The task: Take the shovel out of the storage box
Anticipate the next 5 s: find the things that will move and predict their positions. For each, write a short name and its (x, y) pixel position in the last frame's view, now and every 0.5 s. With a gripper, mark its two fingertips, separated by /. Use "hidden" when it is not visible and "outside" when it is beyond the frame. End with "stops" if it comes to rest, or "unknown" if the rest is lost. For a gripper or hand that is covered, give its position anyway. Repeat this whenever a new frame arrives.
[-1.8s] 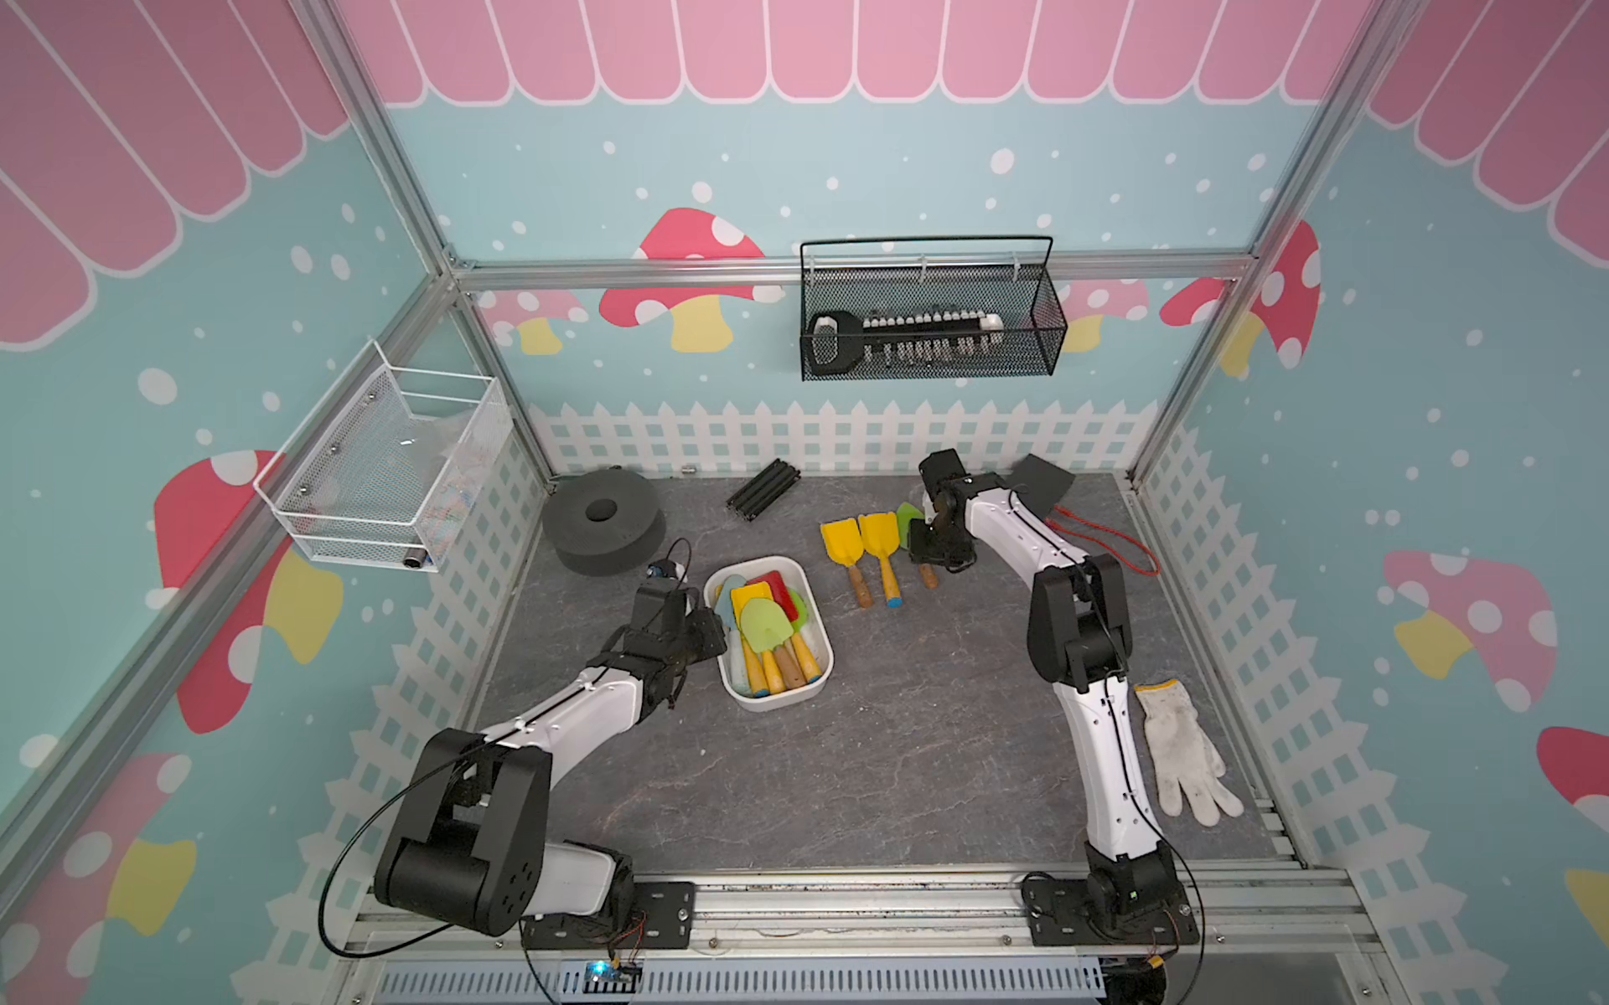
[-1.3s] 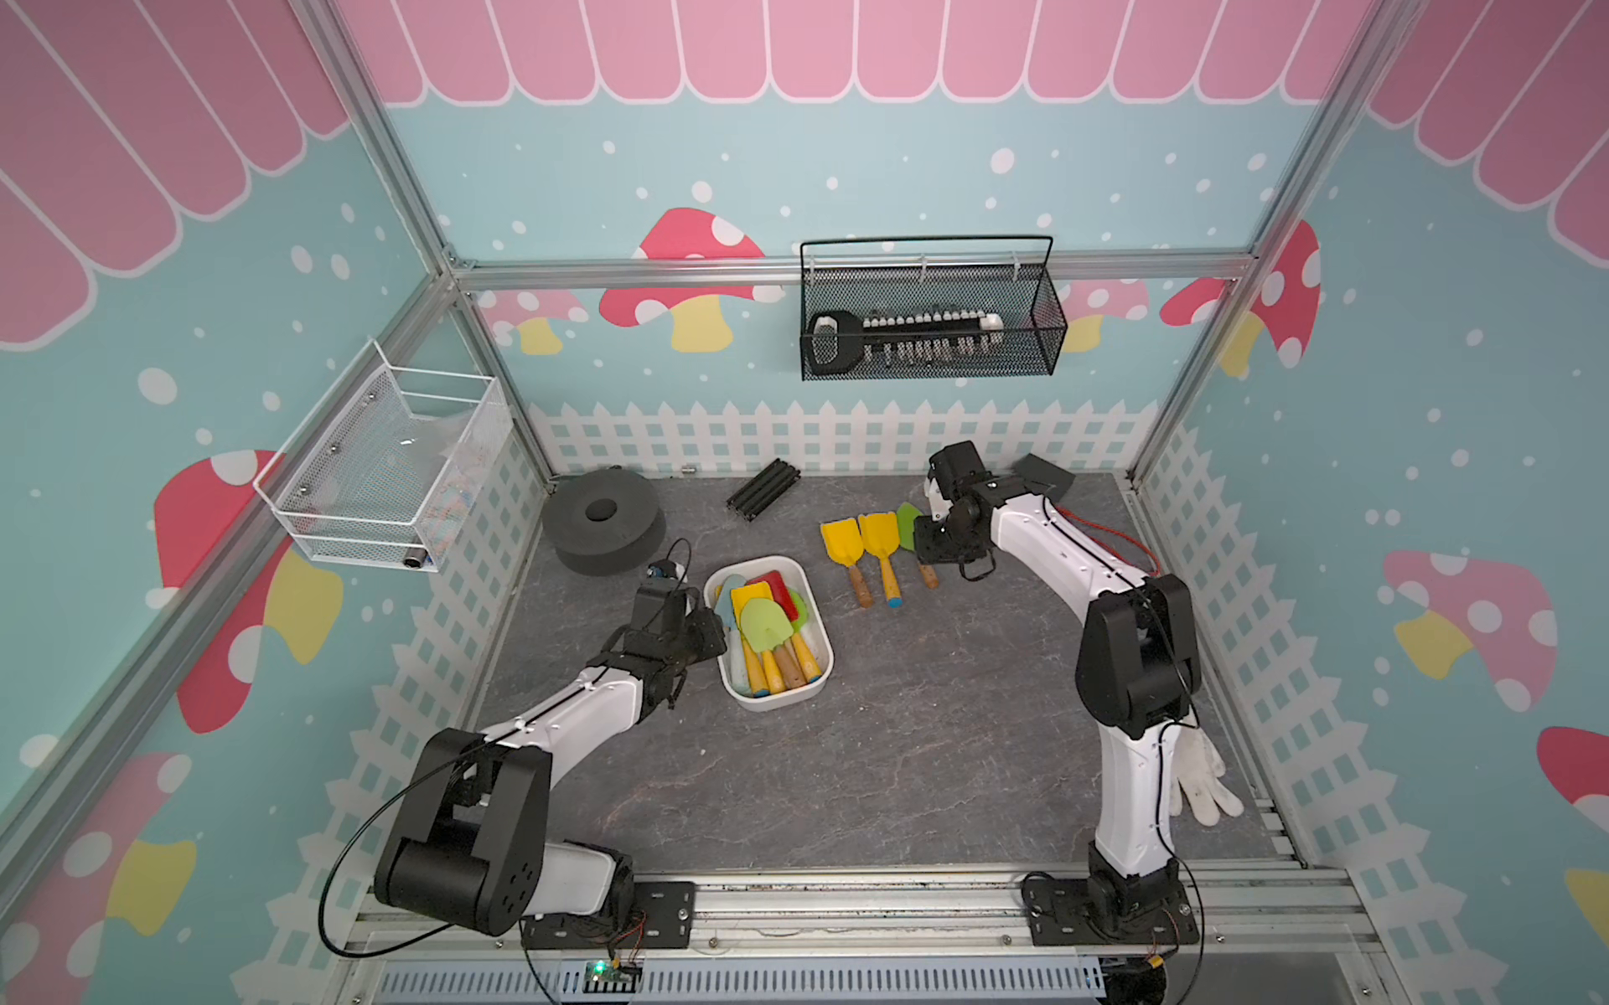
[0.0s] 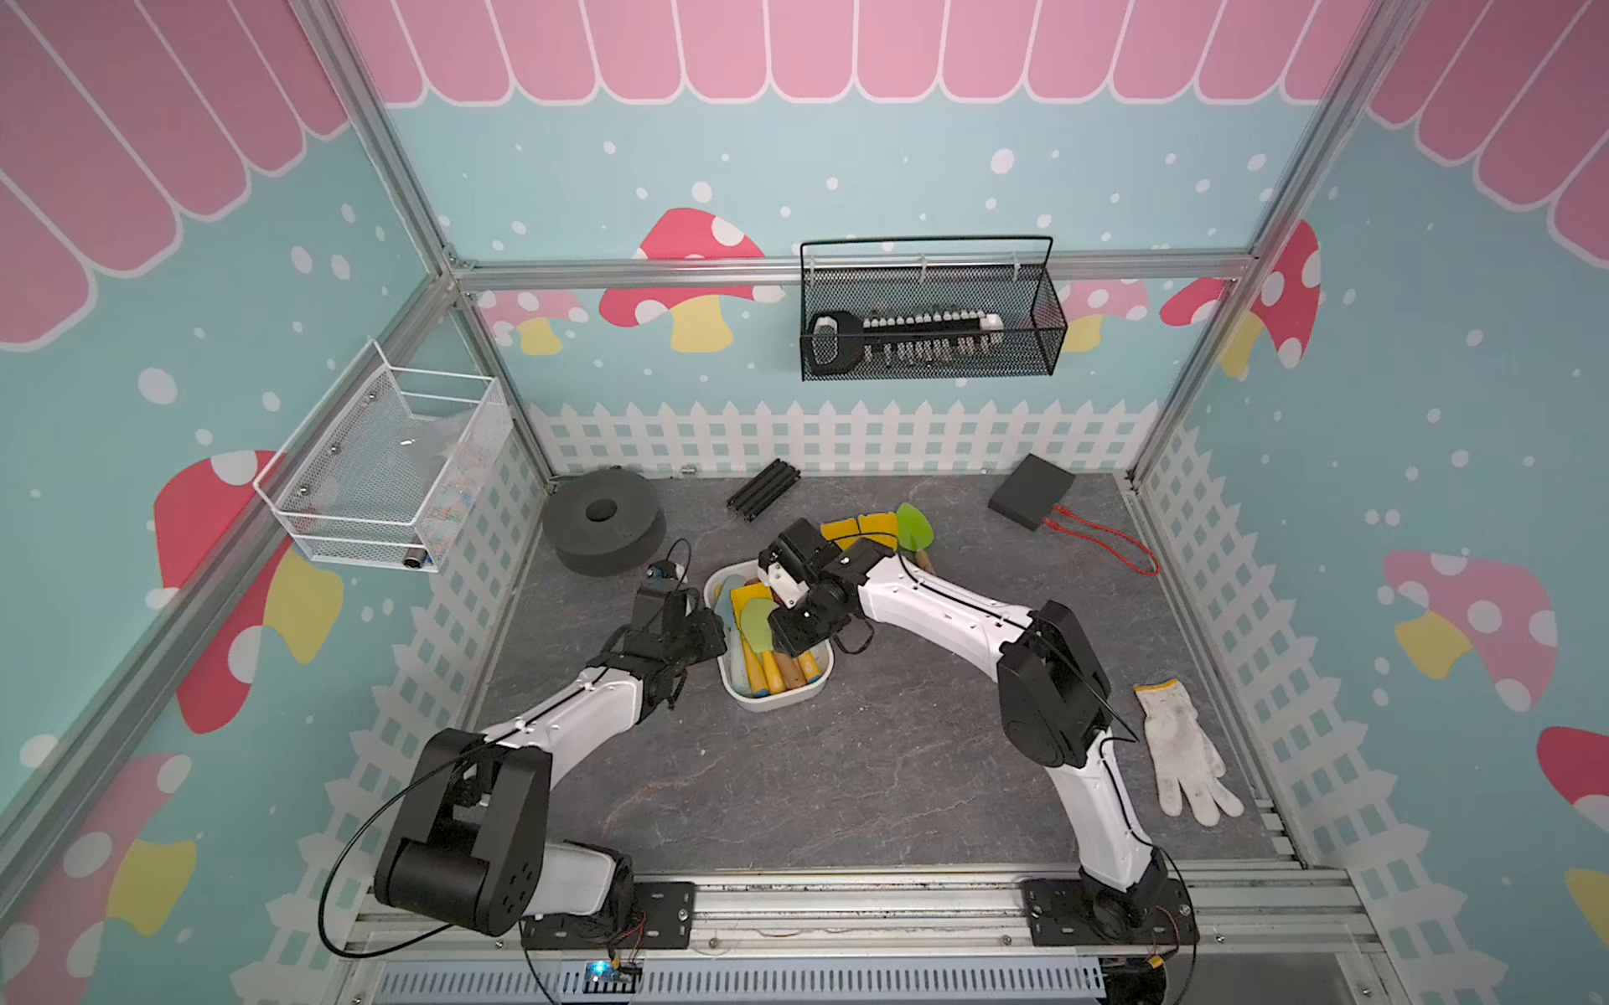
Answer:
pale green shovel with wooden handle: (772, 638) (772, 638) (771, 638) (769, 636) (769, 621) (777, 588) (815, 546) (878, 519) (928, 516) (955, 523) (953, 528)
robot's right gripper: (777, 646)/(800, 634) (774, 654)/(796, 642) (774, 662)/(792, 651) (781, 659)/(792, 651) (771, 640)/(783, 634) (780, 606)/(791, 600) (818, 564)/(830, 561) (881, 534)/(893, 532) (934, 529)/(946, 529) (954, 537)/(965, 537) (948, 547)/(959, 547)

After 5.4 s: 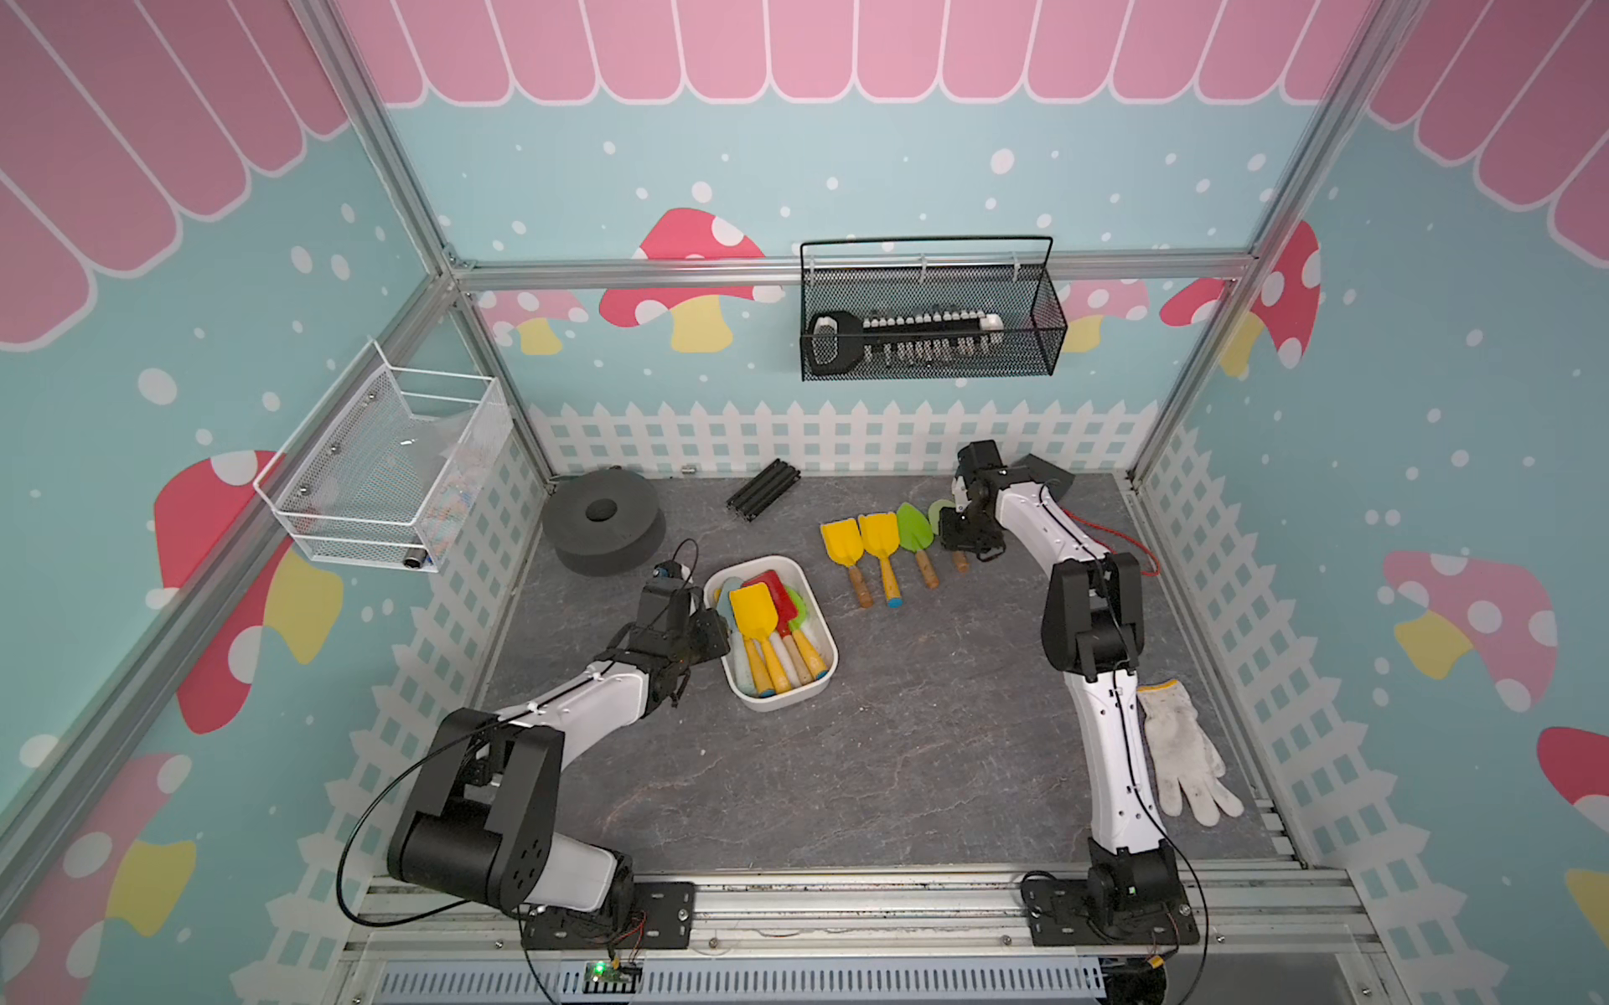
robot's right gripper: (945, 545)/(962, 546) (948, 533)/(970, 534) (908, 542)/(929, 538) (811, 586)/(828, 575) (770, 637)/(787, 627) (765, 644)/(786, 639) (757, 651)/(778, 646) (751, 650)/(773, 645) (753, 648)/(763, 646) (758, 648)/(767, 646) (757, 631)/(766, 629)

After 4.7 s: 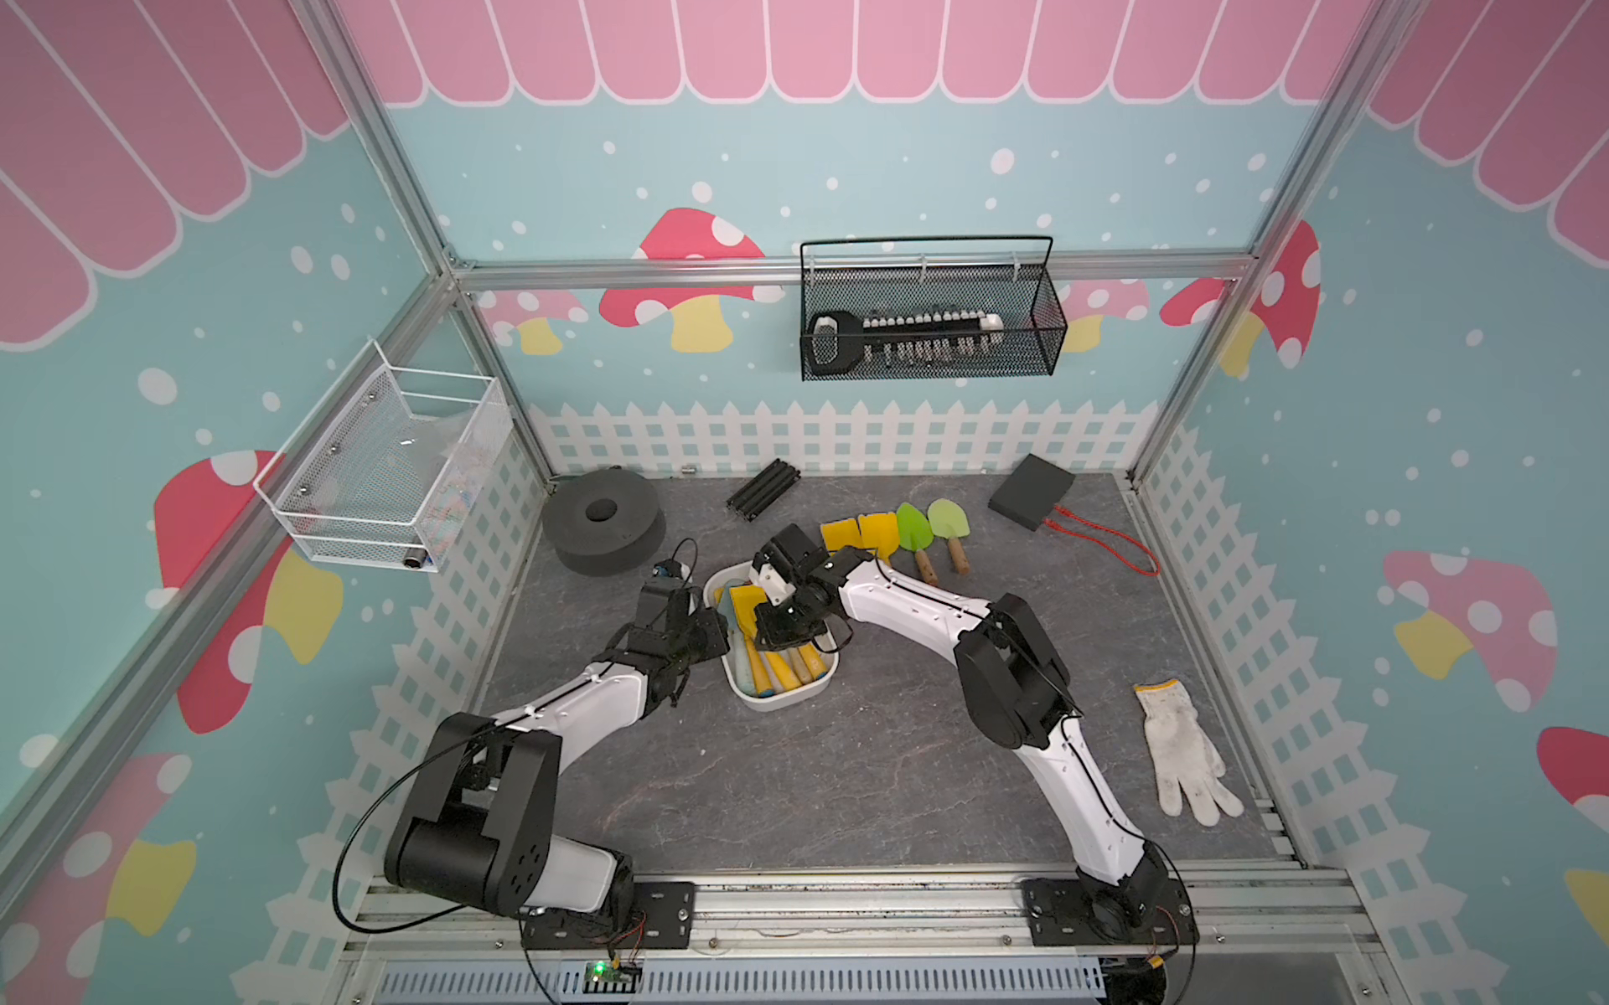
yellow shovel with blue-tipped handle: (762, 633) (767, 619) (804, 601) (854, 577) (916, 548) (961, 541) (982, 543) stops
robot's right gripper: (759, 645)/(767, 643) (761, 630)/(770, 628) (792, 617)/(801, 613) (850, 585)/(860, 582) (910, 554)/(919, 552) (962, 541)/(971, 540) (983, 555)/(992, 554) (988, 537)/(997, 537) (988, 537)/(997, 537) (981, 537)/(1002, 538) (976, 494)/(1001, 494)

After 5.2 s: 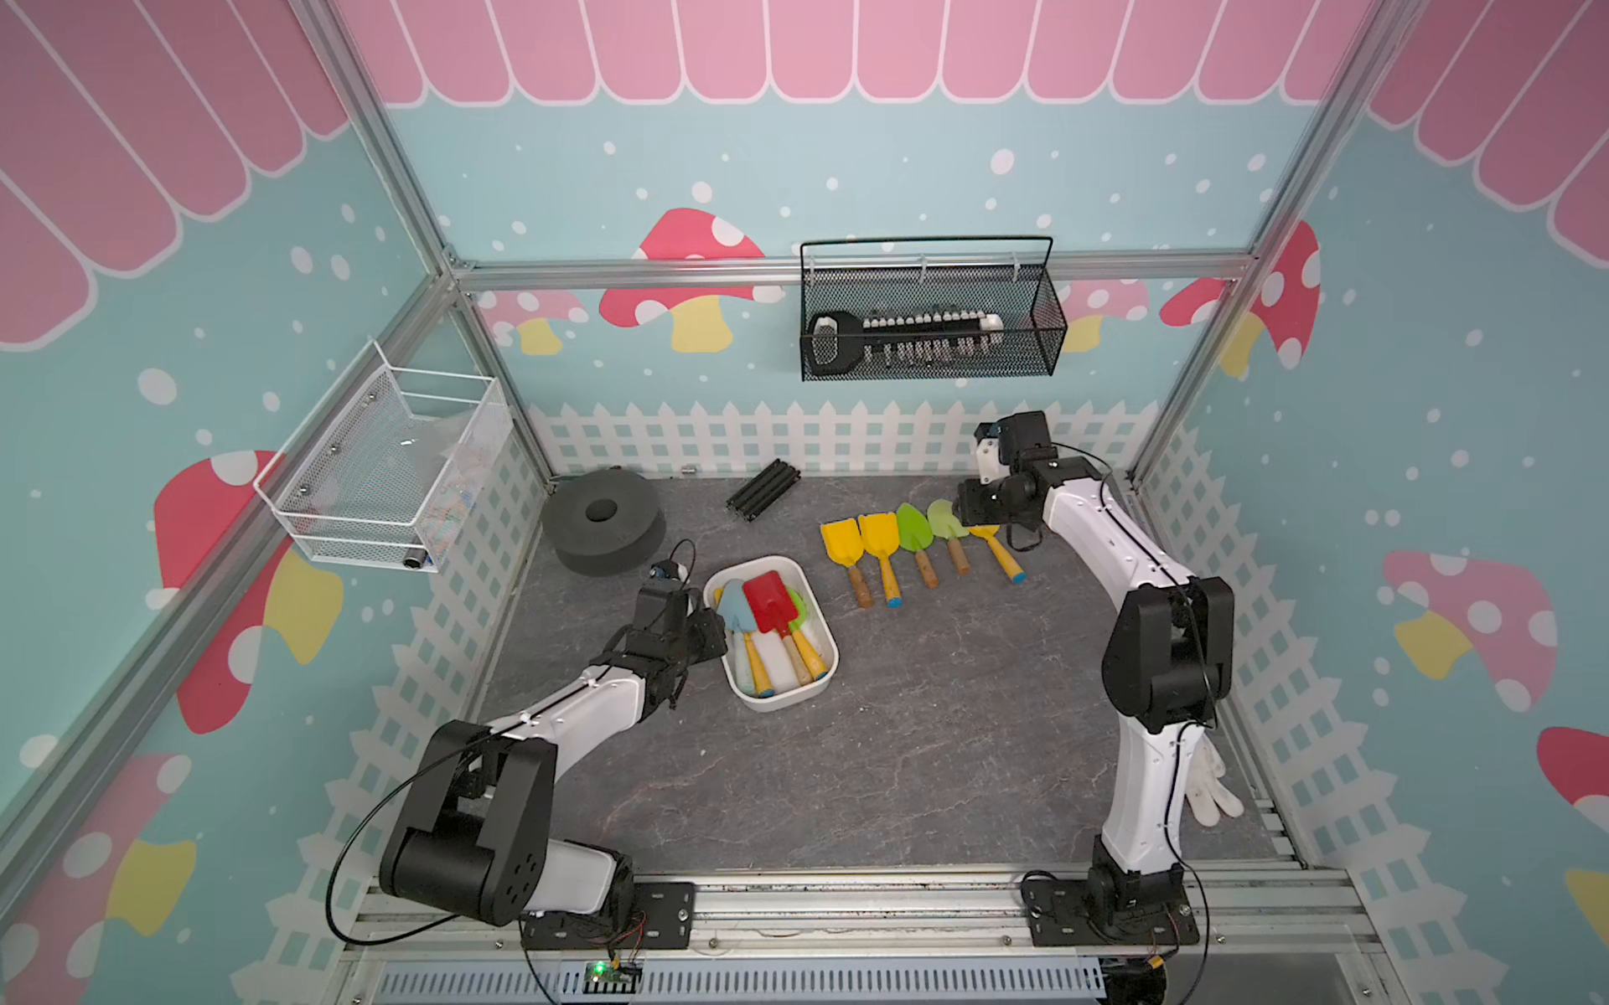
robot's right gripper: (954, 510)/(980, 508) (868, 559)/(894, 551) (808, 603)/(831, 588) (778, 631)/(798, 617) (770, 631)/(788, 618) (771, 639)/(789, 626) (769, 644)/(786, 633) (769, 635)/(778, 630) (767, 631)/(775, 625) (763, 608)/(772, 602) (791, 606)/(800, 601)

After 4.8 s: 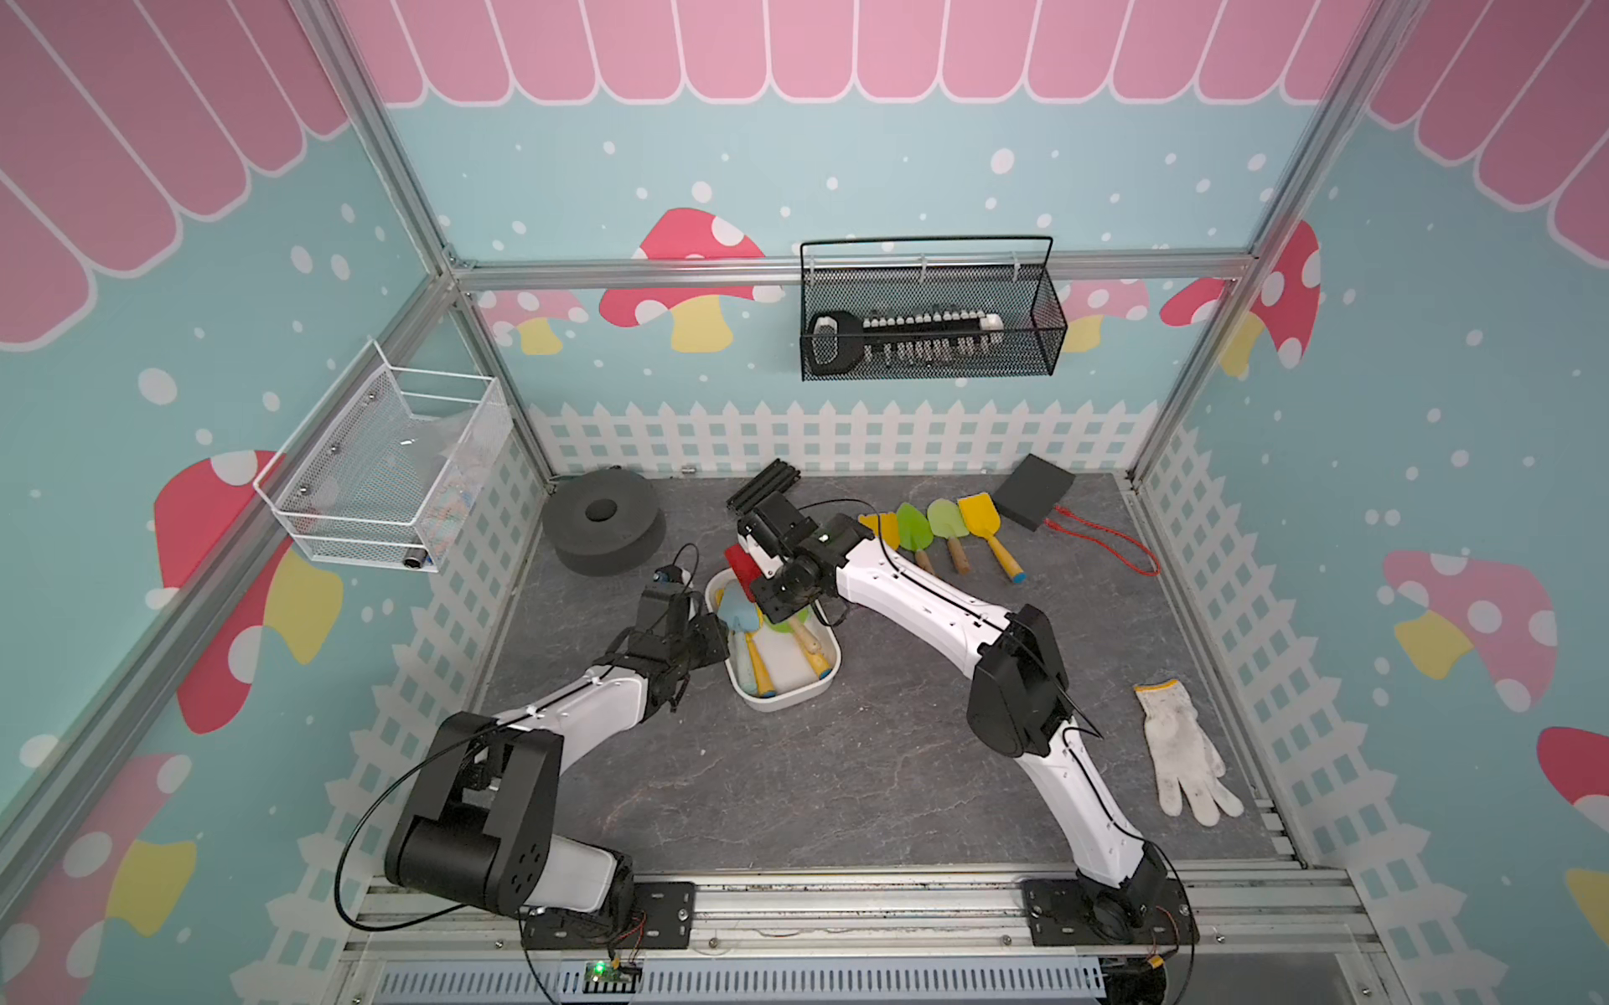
red shovel with wooden handle: (764, 593) (819, 612) (862, 639) (878, 670) (870, 668) stops
robot's right gripper: (772, 602)/(781, 597) (818, 610)/(827, 605) (867, 656)/(876, 653) (872, 678)/(882, 678) (867, 677)/(876, 677) (862, 674)/(877, 674) (866, 666)/(883, 666) (857, 630)/(875, 626) (816, 599)/(837, 589) (787, 607)/(810, 591) (781, 621)/(804, 602)

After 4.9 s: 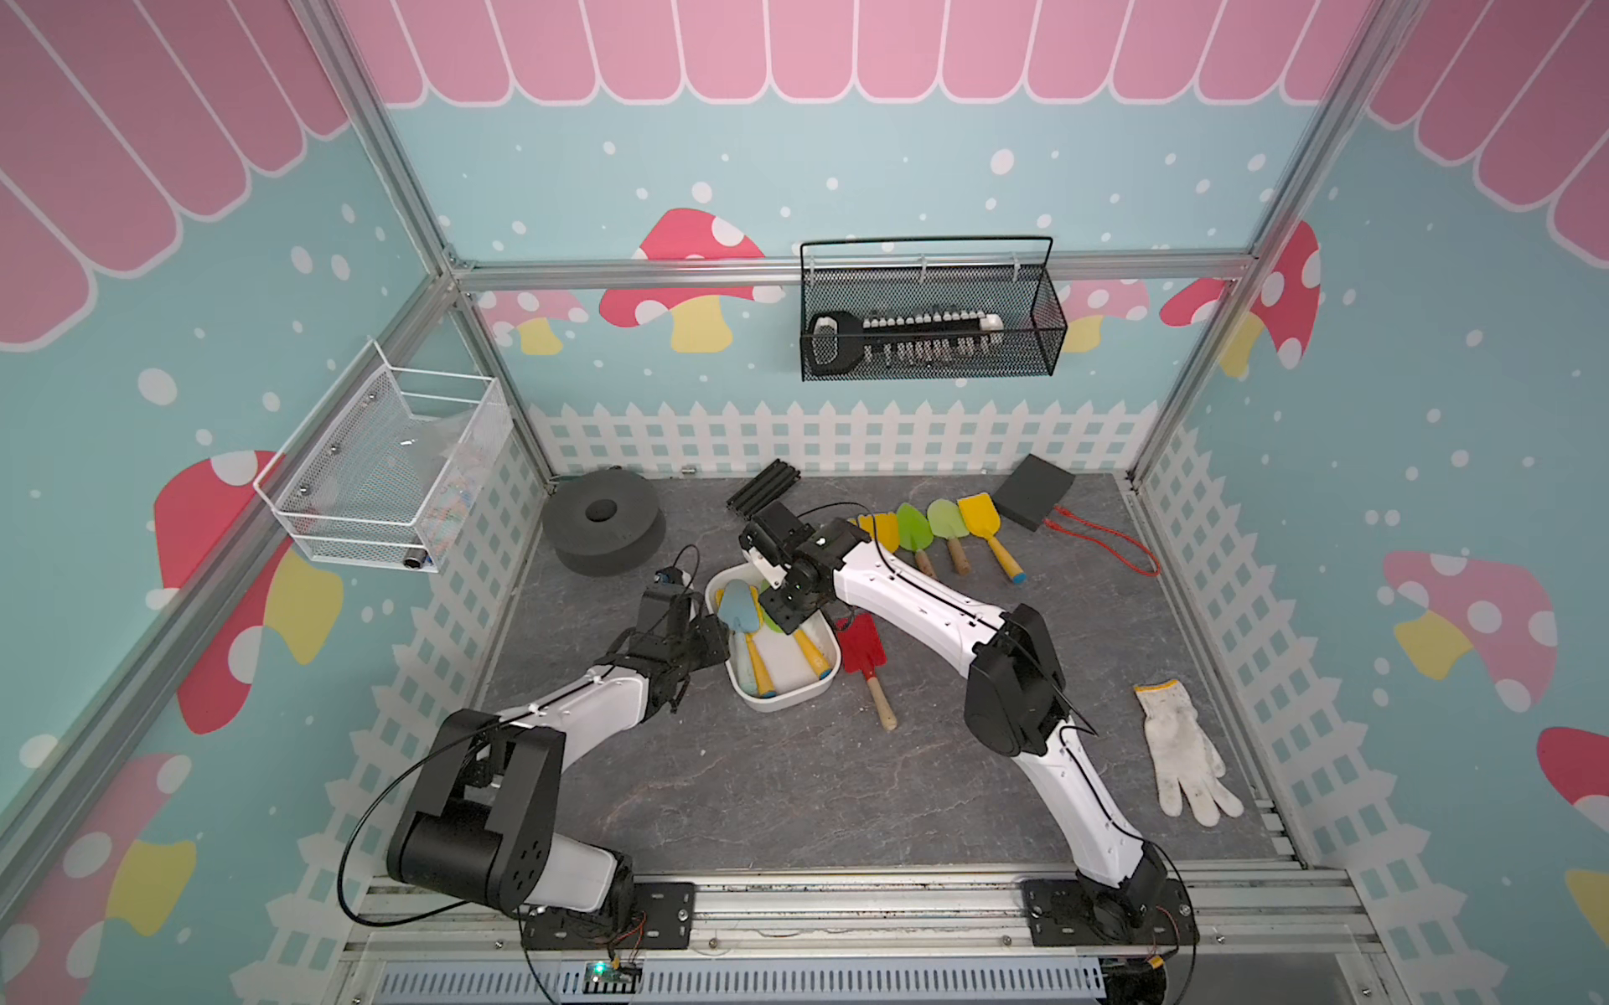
green shovel with yellow handle: (792, 626) (789, 627) (787, 629) (784, 631) (780, 618) (774, 600) (777, 593) (822, 611) (877, 636) (913, 656) (918, 668)
robot's right gripper: (779, 616)/(802, 597) (786, 639)/(807, 622) (784, 649)/(802, 636) (787, 645)/(796, 639) (787, 643)/(795, 637) (773, 611)/(782, 606) (775, 609)/(784, 604) (818, 627)/(826, 622) (872, 651)/(881, 648) (909, 669)/(919, 666) (913, 680)/(923, 677)

